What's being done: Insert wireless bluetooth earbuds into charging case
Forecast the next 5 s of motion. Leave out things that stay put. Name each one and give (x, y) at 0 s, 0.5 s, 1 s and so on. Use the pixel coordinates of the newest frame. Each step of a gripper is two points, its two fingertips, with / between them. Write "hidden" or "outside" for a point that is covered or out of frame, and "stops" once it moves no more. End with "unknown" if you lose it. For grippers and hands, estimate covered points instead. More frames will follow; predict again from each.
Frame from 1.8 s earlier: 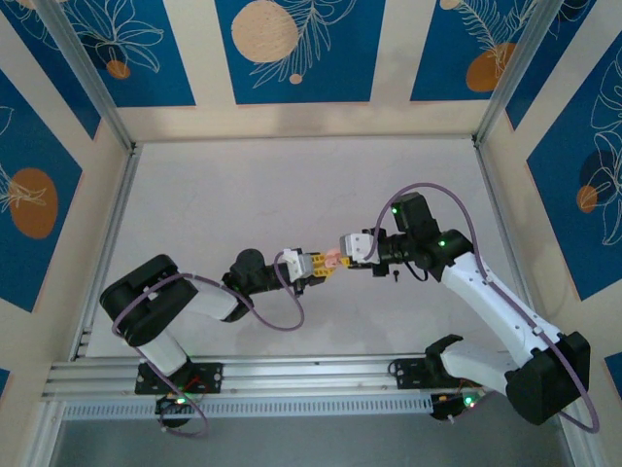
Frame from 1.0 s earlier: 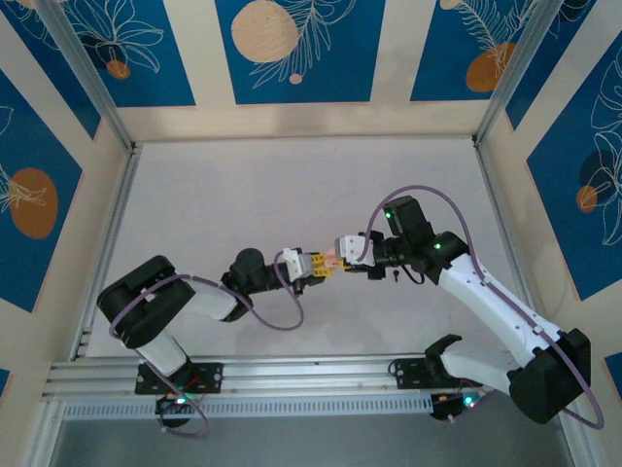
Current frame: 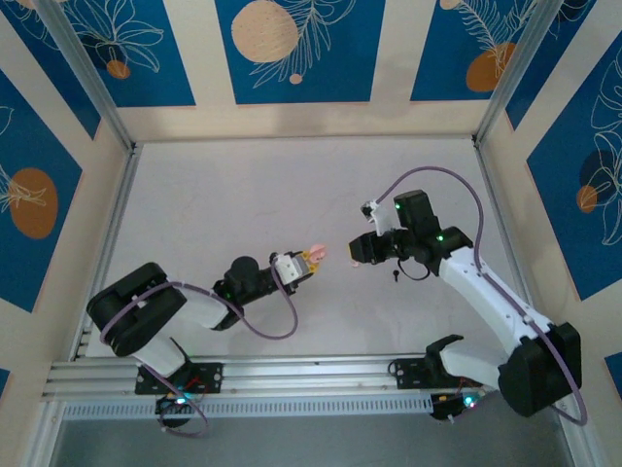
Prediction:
robot's right gripper: (355, 244)/(363, 242) (357, 262)/(367, 267) (356, 266)/(368, 272) (347, 246)/(359, 251) (348, 243)/(359, 245) (350, 249)/(361, 251) (348, 252)/(357, 253) (352, 252)/(358, 253) (353, 241)/(358, 241) (348, 234)/(353, 233) (335, 237)/(340, 235)

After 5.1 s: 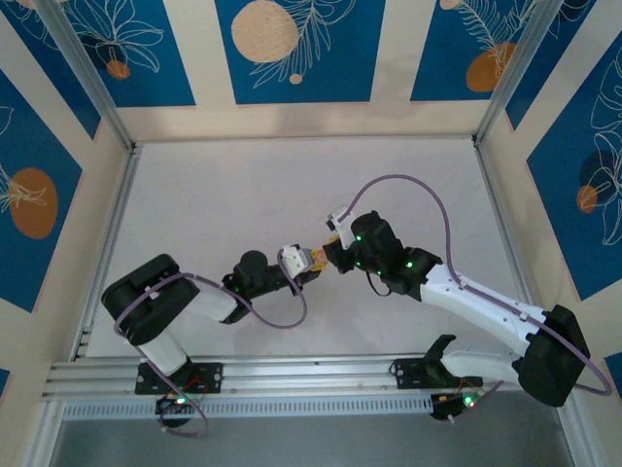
pink round charging case: (324, 254) (323, 253) (323, 253) (322, 252) (322, 250) (320, 251) (316, 252) (310, 253) stops
robot's left gripper: (323, 256)/(324, 259) (323, 254)/(325, 258) (323, 253)/(325, 257) (323, 252)/(325, 256) (322, 252)/(324, 255) (318, 254)/(320, 257) (311, 254)/(313, 258) (306, 256)/(308, 260) stops
robot's right gripper: (334, 238)/(338, 235) (335, 239)/(339, 236) (333, 240)/(338, 237) (331, 241)/(336, 238) (330, 242)/(335, 238) (351, 237)/(355, 234) (360, 265)/(364, 264) (354, 278)/(360, 277) (356, 283)/(362, 281) (351, 281)/(363, 277) (355, 276)/(368, 278)

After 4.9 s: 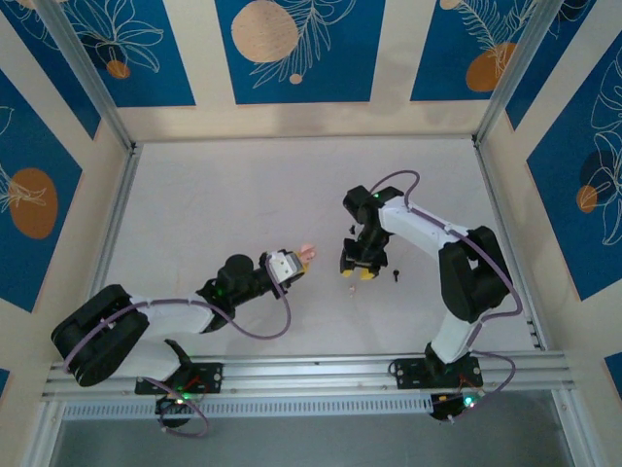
pink round charging case: (307, 254) (307, 253) (307, 253) (307, 255) (313, 259) (318, 257) (319, 252) (320, 247) stops
pink earbud: (353, 290) (353, 290) (353, 290) (355, 291) hidden hidden hidden hidden (326, 248) (331, 231) (325, 229)
robot's left gripper: (303, 256)/(305, 260) (303, 256)/(305, 260) (303, 256)/(305, 260) (303, 258)/(305, 261) (310, 262)/(312, 266) (315, 258)/(317, 261) (318, 255)/(320, 259) (318, 254)/(320, 257) (317, 247)/(319, 250) stops
robot's right gripper: (355, 273)/(368, 274) (355, 284)/(365, 286) (355, 286)/(364, 288) (358, 285)/(364, 286) (353, 260)/(359, 260) (333, 251)/(339, 250) (328, 242)/(333, 240) (329, 241)/(334, 239) (330, 247)/(335, 246) (339, 227)/(345, 225) (330, 224)/(334, 222)

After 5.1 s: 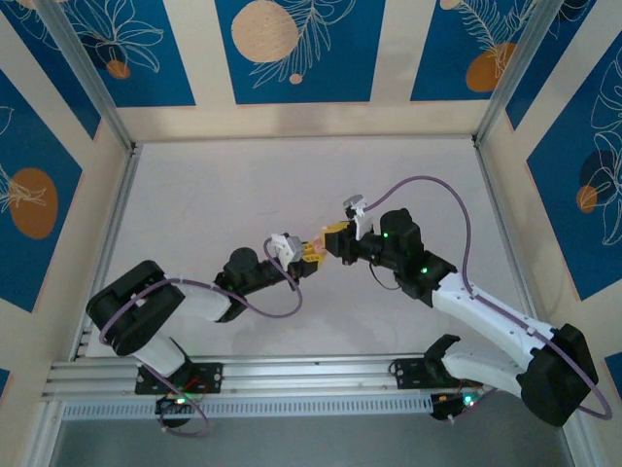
pink round charging case: (321, 243) (320, 241) (319, 240) (318, 239) (318, 240) (314, 246) (309, 251) (306, 251) stops
pink earbud: (323, 230) (322, 231) (321, 232) (318, 233) (319, 234) hidden (352, 295) (352, 300) (353, 306) stops
robot's left gripper: (321, 248)/(323, 251) (321, 245)/(323, 249) (320, 244)/(322, 247) (319, 243)/(321, 247) (319, 244)/(321, 247) (312, 250)/(314, 254) (305, 253)/(307, 257) (303, 255)/(306, 259) (302, 256)/(304, 260) stops
robot's right gripper: (329, 225)/(333, 223) (328, 228)/(332, 225) (327, 228)/(331, 226) (325, 229)/(330, 226) (325, 231)/(329, 227) (340, 238)/(345, 236) (353, 276)/(358, 277) (356, 293)/(362, 293) (352, 290)/(365, 289) (356, 296)/(368, 293) (353, 302)/(363, 299)

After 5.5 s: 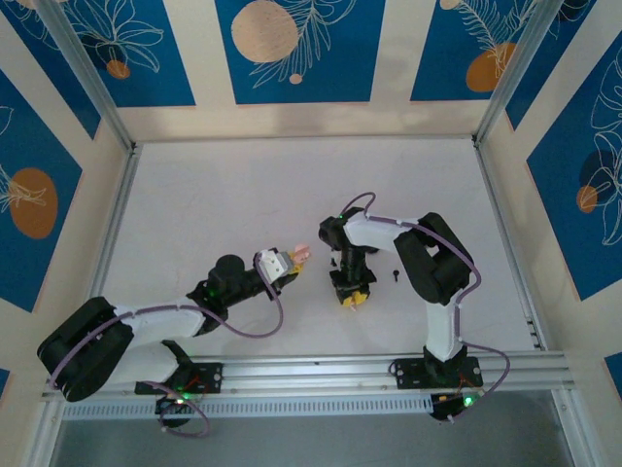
pink round charging case: (301, 254) (303, 256) (312, 250) (318, 241) (318, 236) stops
pink earbud: (353, 306) (352, 301) hidden hidden hidden hidden hidden hidden (328, 236) (325, 236) (322, 237)
robot's left gripper: (298, 257)/(300, 261) (299, 261)/(301, 264) (312, 252)/(315, 255) (318, 246)/(320, 249) (318, 242)/(321, 245) stops
robot's right gripper: (355, 301)/(363, 299) (355, 284)/(361, 283) (348, 243)/(353, 242) (330, 228)/(335, 227) (326, 227)/(331, 226) (328, 229)/(333, 228) (329, 231)/(335, 229) (324, 234)/(338, 231) (333, 228)/(346, 225) (331, 231)/(338, 230) (327, 232)/(332, 232)

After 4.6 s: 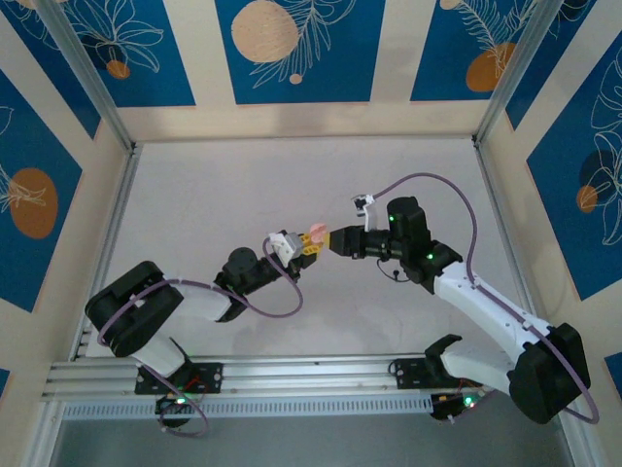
pink round charging case: (318, 233) (318, 233) (318, 234) (321, 238) (326, 244) (328, 247) (330, 239) (332, 232) (327, 233) (321, 236) (314, 239)
robot's left gripper: (318, 239)/(320, 242) (318, 239)/(320, 243) (318, 240)/(321, 243) (320, 242)/(322, 245) (326, 250)/(327, 254) (328, 250)/(329, 253) (328, 243)/(330, 246) (331, 230)/(334, 232) (324, 237)/(327, 237) (307, 243)/(316, 242) (291, 240)/(305, 239)
robot's right gripper: (329, 231)/(336, 230) (326, 233)/(331, 233) (320, 233)/(325, 232) (324, 230)/(330, 228) (336, 219)/(348, 217) (329, 230)/(335, 228) (353, 226)/(360, 225) (389, 236)/(400, 243) (393, 247)/(405, 254) (393, 250)/(407, 257) (393, 256)/(411, 263)

